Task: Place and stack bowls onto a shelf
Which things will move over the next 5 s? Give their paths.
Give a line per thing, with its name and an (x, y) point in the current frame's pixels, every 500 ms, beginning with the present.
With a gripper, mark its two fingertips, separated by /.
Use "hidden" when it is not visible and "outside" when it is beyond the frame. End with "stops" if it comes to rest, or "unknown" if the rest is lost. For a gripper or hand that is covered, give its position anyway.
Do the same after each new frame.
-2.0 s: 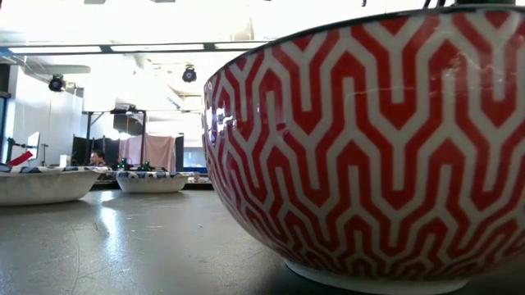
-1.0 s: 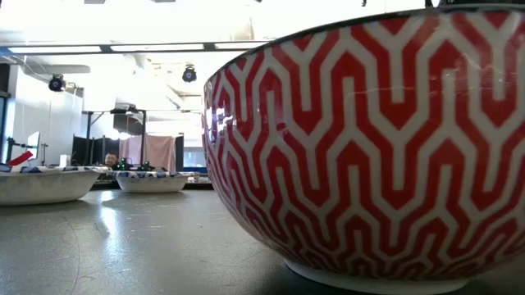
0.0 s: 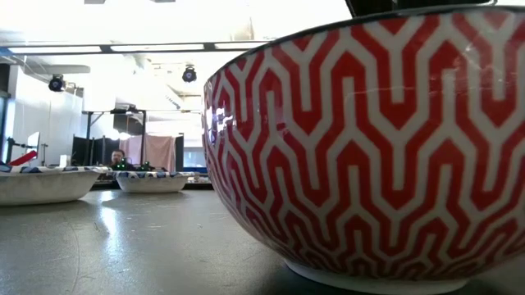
red patterned ceramic bowl: (376, 146) (383, 142) (390, 138) (401, 118) (435, 71) (472, 39) (481, 43) (475, 76) (482, 95) (488, 113) (487, 120)
right gripper: (373, 66)/(414, 66) (364, 73)/(392, 73) (354, 81)/(370, 81) (349, 86)/(357, 86) outside (415, 35)/(420, 34) (446, 46)/(451, 46) (446, 85)/(451, 84) (455, 104)/(461, 104) (463, 123)/(471, 123) (438, 100)/(444, 98)

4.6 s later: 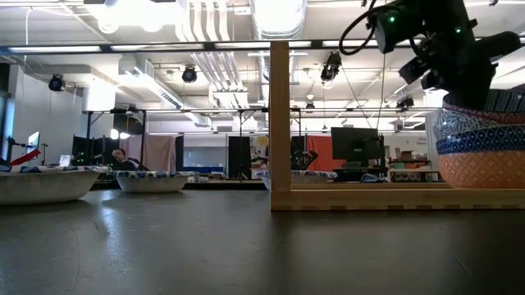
white paper bowl with blue rim: (151, 182) (151, 182) (151, 182) (151, 182) (151, 182) (151, 182) (151, 182) (156, 181) (185, 143) (234, 55) (253, 10)
left gripper: outside outside outside outside (165, 139)/(168, 141) (165, 167)/(169, 169) (164, 179)/(170, 183) (166, 179)/(170, 181) (194, 128)/(198, 131) (216, 30)/(220, 33) outside
right gripper: (465, 127)/(473, 127) (431, 93)/(437, 90) (414, 90)/(420, 87) (398, 86)/(403, 84) (388, 84)/(392, 83) (387, 84)/(391, 83) (386, 84)/(390, 84) (385, 83)/(389, 84) (380, 82)/(384, 83) (354, 37)/(358, 38) outside

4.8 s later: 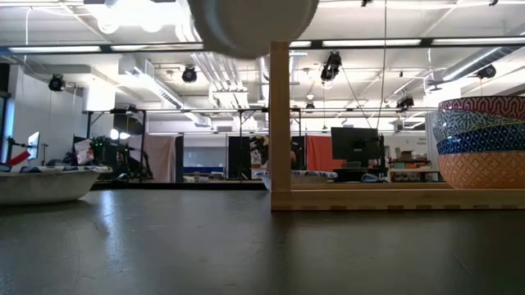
white paper bowl with blue rim: (253, 10) hidden hidden (266, 1) (278, 6) (343, 32) (362, 76) (354, 131) (352, 152) (357, 162) (361, 175)
right gripper: outside outside outside outside outside outside (385, 45)/(389, 48) (373, 120)/(377, 124) (373, 148)/(378, 152) (384, 156)/(393, 158) (382, 131)/(401, 129)

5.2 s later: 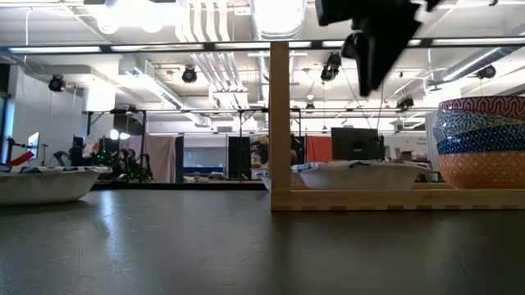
white paper bowl with blue rim: (296, 181) (296, 181) (296, 181) (296, 181) (297, 179) (303, 141) (310, 103) (333, 89) (352, 101) (364, 111) (363, 134)
right gripper: (364, 97)/(375, 90) (340, 104)/(352, 106) (327, 147)/(339, 150) (323, 164)/(332, 166) (321, 172)/(326, 174) (327, 136)/(331, 138) (333, 100)/(337, 102) (355, 84)/(360, 86) (370, 96)/(374, 98) (378, 107)/(383, 108) (375, 133)/(380, 134)

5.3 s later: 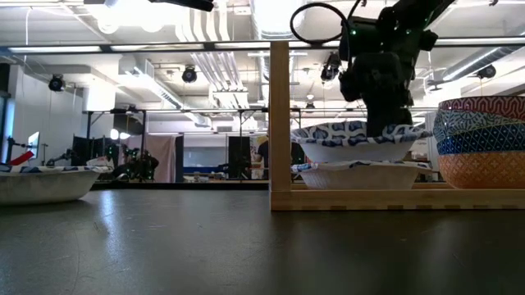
white paper bowl with blue rim: (358, 143) (358, 154) (357, 163) stops
white paper bowl with blue rim: (41, 184) (41, 184) (41, 184) (41, 184) (41, 184) (41, 184) (39, 183) (45, 175) (109, 117) (176, 43) (211, 18)
left gripper: (210, 11)/(213, 6) (206, 17)/(210, 8) (195, 31)/(200, 22) (154, 86)/(165, 82) (114, 140)/(127, 145) (84, 159)/(98, 165) (63, 170)/(79, 180) (72, 180)/(78, 186) (140, 111)/(145, 115) (191, 29)/(195, 33) outside
right gripper: (371, 145)/(376, 146) (356, 133)/(362, 136) (338, 116)/(345, 122) (320, 88)/(328, 97) (322, 88)/(330, 97) (325, 92)/(332, 101) (325, 92)/(332, 101) (325, 92)/(332, 101) (324, 86)/(331, 92) (319, 54)/(336, 52) outside

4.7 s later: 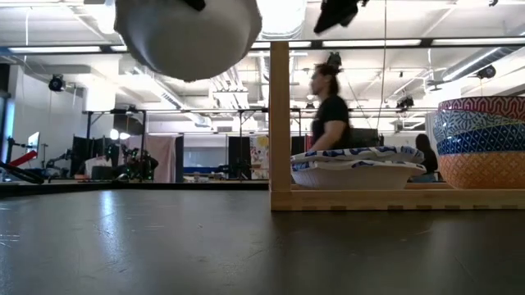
white paper bowl with blue rim: (188, 26) (226, 12) (257, 4) (274, 2) (306, 11) (365, 44) (359, 93) (352, 128) (355, 153) (356, 157) (356, 157)
left gripper: (198, 7)/(202, 11) outside outside outside outside outside outside outside outside (68, 52)/(74, 53) outside
right gripper: (316, 33)/(343, 25) outside outside outside outside (386, 2)/(390, 5) (365, 68)/(369, 72) (354, 117)/(358, 121) (349, 76)/(354, 78) (341, 34)/(346, 37) (342, 37)/(347, 39)

